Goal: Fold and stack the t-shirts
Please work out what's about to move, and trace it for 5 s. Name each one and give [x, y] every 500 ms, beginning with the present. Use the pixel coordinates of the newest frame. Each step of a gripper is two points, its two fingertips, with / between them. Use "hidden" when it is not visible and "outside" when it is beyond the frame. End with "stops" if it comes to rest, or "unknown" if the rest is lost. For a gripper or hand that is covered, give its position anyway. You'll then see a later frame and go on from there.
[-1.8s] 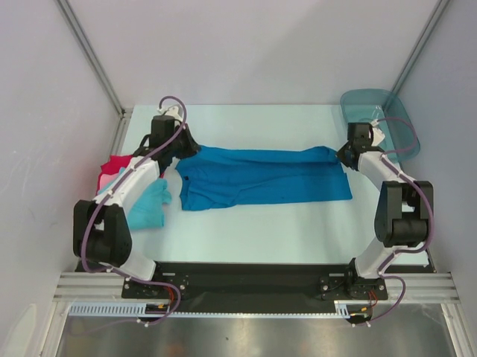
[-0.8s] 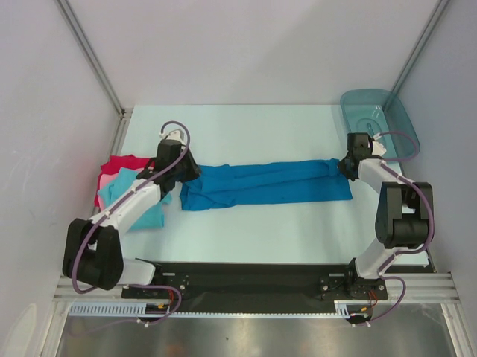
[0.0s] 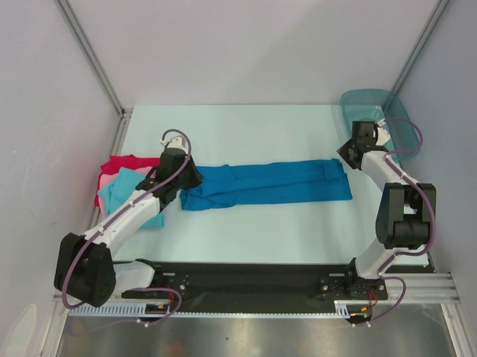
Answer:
robot's left gripper: [201, 176]/[201, 176] [208, 183]/[208, 183] stops
robot's right gripper: [343, 153]/[349, 160] [330, 165]/[335, 171] [331, 170]/[337, 176] [333, 175]/[339, 181] [333, 177]/[338, 183] [335, 179]/[335, 179] [335, 165]/[335, 165] [332, 169]/[339, 177] [335, 169]/[342, 177] [334, 177]/[341, 186] [333, 175]/[339, 183]

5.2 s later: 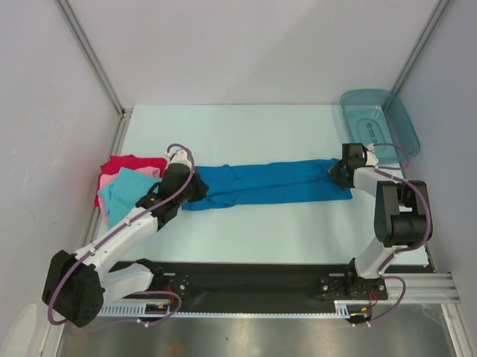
robot's right gripper: [332, 174]/[338, 181] [331, 165]/[337, 173] [331, 165]/[337, 173] [331, 165]/[337, 171] [334, 168]/[334, 168] [343, 167]/[343, 167] [349, 166]/[349, 166] [349, 160]/[349, 160] [346, 165]/[346, 165] [346, 158]/[346, 158] [343, 160]/[345, 161]

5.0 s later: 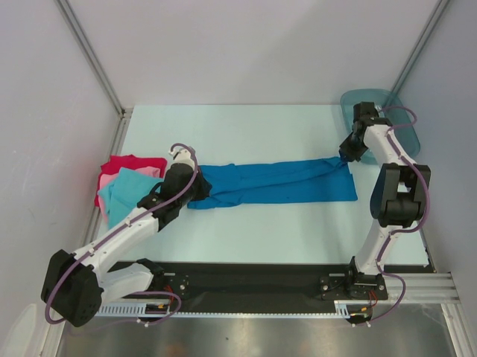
robot's right gripper: [344, 159]/[345, 160] [338, 174]/[342, 177] [336, 179]/[339, 182] [335, 177]/[338, 180] [333, 177]/[336, 180] [338, 178]/[341, 181] [337, 178]/[340, 181] [334, 175]/[337, 178] [335, 176]/[335, 176] [343, 165]/[343, 165] [349, 167]/[349, 167]

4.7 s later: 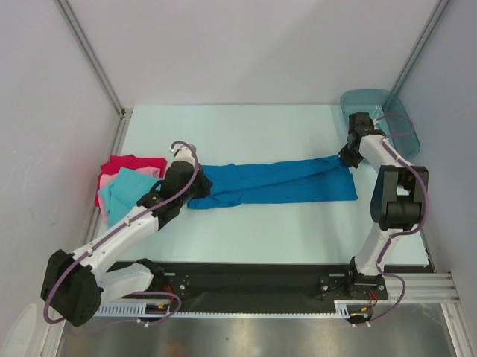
robot's left gripper: [211, 183]/[211, 183] [211, 182]/[211, 182] [213, 183]/[213, 183] [214, 182]/[214, 182] [211, 197]/[211, 197] [198, 209]/[215, 205] [195, 210]/[211, 206] [192, 213]/[210, 206] [198, 205]/[214, 198] [200, 202]/[215, 195] [204, 200]/[206, 200]
robot's right gripper: [346, 164]/[346, 164] [351, 165]/[351, 165] [351, 173]/[352, 174] [357, 177]/[359, 178] [343, 187]/[351, 197] [342, 180]/[350, 193] [339, 188]/[347, 201] [341, 190]/[348, 203] [343, 189]/[350, 202] [343, 187]/[348, 200] [345, 184]/[348, 192]

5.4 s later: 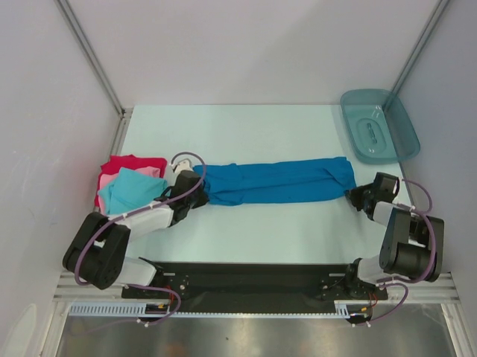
blue t-shirt: [274, 182] [283, 185] [273, 189] [266, 193] [251, 202] [240, 202] stops
robot's left gripper: [205, 195]/[205, 195] [211, 161]/[211, 161] [210, 156]/[210, 156] [227, 133]/[227, 133] [252, 141]/[252, 141] [236, 146]/[241, 145] [221, 140]/[235, 139] [207, 144]/[221, 143] [208, 163]/[220, 161] [211, 169]/[221, 166] [211, 176]/[221, 173]
robot's right gripper: [347, 192]/[347, 192] [337, 197]/[337, 197] [318, 215]/[318, 215] [287, 242]/[287, 242] [240, 248]/[240, 248] [216, 249]/[217, 249] [206, 250]/[223, 248] [194, 224]/[212, 223] [269, 155]/[283, 163] [262, 159]/[274, 166] [256, 142]/[266, 148]

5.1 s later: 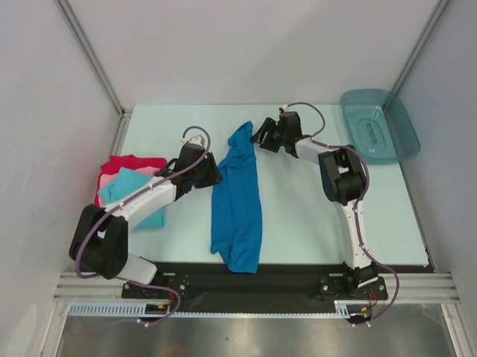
blue t-shirt: [238, 202] [237, 199] [243, 190] [253, 174] stops
robot's left gripper: [211, 180]/[221, 177] [208, 180]/[218, 177] [212, 185]/[220, 183] [224, 193]/[232, 192] [223, 193]/[231, 192] [213, 199]/[222, 198] [208, 205]/[219, 203] [210, 216]/[220, 214] [209, 224]/[219, 222] [213, 223]/[221, 222] [214, 224]/[217, 224]
robot's right gripper: [251, 141]/[260, 146] [244, 150]/[244, 150] [258, 144]/[258, 144] [277, 124]/[277, 124] [271, 122]/[280, 127] [284, 108]/[295, 115] [291, 173]/[302, 182] [275, 214]/[287, 219] [271, 225]/[282, 230] [245, 223]/[255, 227] [255, 229]/[255, 229]

